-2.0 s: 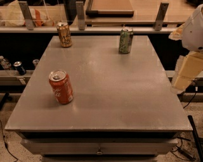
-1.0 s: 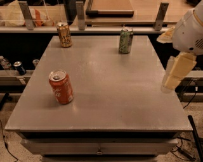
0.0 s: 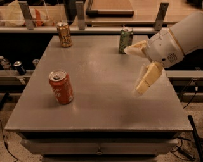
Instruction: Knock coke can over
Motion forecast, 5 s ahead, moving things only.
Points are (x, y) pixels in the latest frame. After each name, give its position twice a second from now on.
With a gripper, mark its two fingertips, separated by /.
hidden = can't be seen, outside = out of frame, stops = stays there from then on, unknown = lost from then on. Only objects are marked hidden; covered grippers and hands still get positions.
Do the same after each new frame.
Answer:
red coke can: (61, 87) (61, 87) (61, 87) (61, 87) (61, 87) (61, 87) (61, 87) (61, 87) (61, 87) (61, 87) (65, 83)
robot gripper: (125, 51)/(135, 94) (122, 53)/(130, 96) (114, 59)/(117, 101) (105, 62)/(104, 103) (95, 62)/(92, 103) (84, 61)/(79, 104) (72, 61)/(66, 105) (67, 63)/(61, 105) (62, 66)/(57, 103) (59, 72)/(54, 95) (62, 70)/(58, 88)

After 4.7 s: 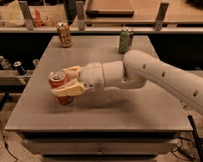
red coke can: (61, 87) (68, 82) (74, 76) (81, 67) (80, 63) (77, 64) (75, 65) (69, 71) (64, 78) (65, 78) (67, 79)
robot gripper: (58, 73)/(53, 92) (65, 68)/(60, 87) (71, 63)/(67, 81) (77, 55)/(75, 74) (72, 50)/(76, 72) (68, 52)/(74, 75) (63, 54)/(72, 77) (55, 65)/(70, 84) (48, 73)/(67, 90) (50, 75)/(68, 90) (52, 77)/(69, 91)

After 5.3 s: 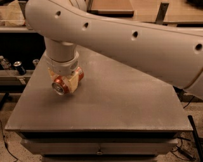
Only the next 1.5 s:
red coke can: (68, 80) (69, 81) (69, 83) (69, 85)
robot gripper: (54, 78)/(70, 92) (55, 79)/(71, 93) (49, 75)/(79, 95) (43, 71)/(86, 96)

